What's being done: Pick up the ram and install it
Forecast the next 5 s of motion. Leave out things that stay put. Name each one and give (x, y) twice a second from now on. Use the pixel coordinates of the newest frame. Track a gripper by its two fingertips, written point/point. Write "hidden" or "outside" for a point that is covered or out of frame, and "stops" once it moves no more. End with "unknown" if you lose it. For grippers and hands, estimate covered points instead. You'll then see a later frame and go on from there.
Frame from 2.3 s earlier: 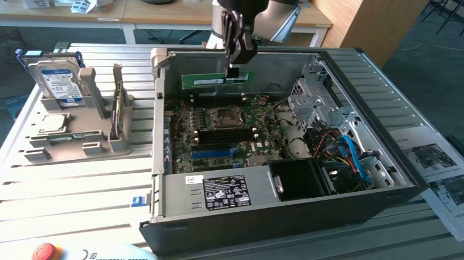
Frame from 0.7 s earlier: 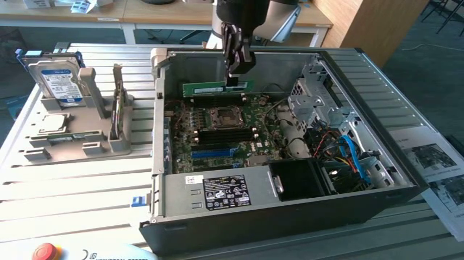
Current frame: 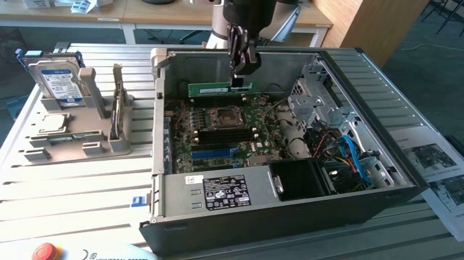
green RAM stick: (223, 90) (226, 90) (228, 90) stops
gripper: (234, 86)/(234, 87) (237, 86)/(237, 87) (240, 87)/(240, 87) stops

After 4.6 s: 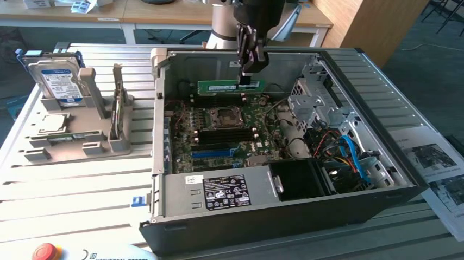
green RAM stick: (231, 87) (230, 90) (230, 93) (230, 96) (229, 99) (229, 101) (229, 104) stops
gripper: (242, 84)/(242, 84) (242, 86)/(242, 87) (241, 90)/(241, 90) (240, 93)/(240, 94) (240, 96)/(240, 97) (239, 99)/(239, 99) (238, 101)/(239, 102) (238, 102)/(238, 102) (238, 102)/(238, 102) (238, 102)/(239, 102) (244, 102)/(244, 102)

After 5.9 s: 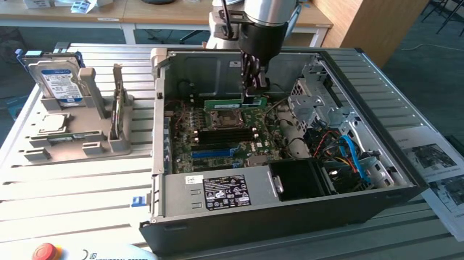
green RAM stick: (235, 105) (235, 106) (235, 108) (235, 109) (235, 111) (234, 114) (233, 117) (233, 120) (232, 122) stops
gripper: (246, 103)/(246, 103) (246, 104)/(246, 105) (246, 104)/(246, 105) (246, 106)/(246, 106) (245, 109)/(245, 109) (244, 112)/(245, 112) (244, 115)/(244, 115) (243, 118)/(243, 118) (242, 120)/(242, 121) stops

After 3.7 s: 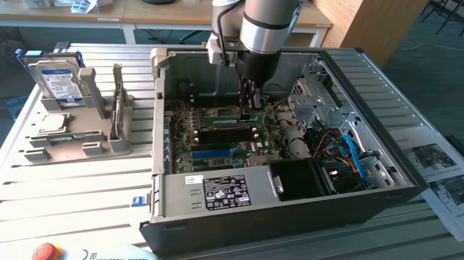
green RAM stick: (233, 121) (232, 122) (231, 124) (229, 124) (228, 125) (227, 127) (227, 129) stops
gripper: (243, 119)/(243, 119) (242, 121)/(242, 122) (242, 122)/(242, 123) (239, 122)/(240, 123) (238, 122)/(238, 123) (238, 124)/(238, 125) (237, 127)/(238, 128) stops

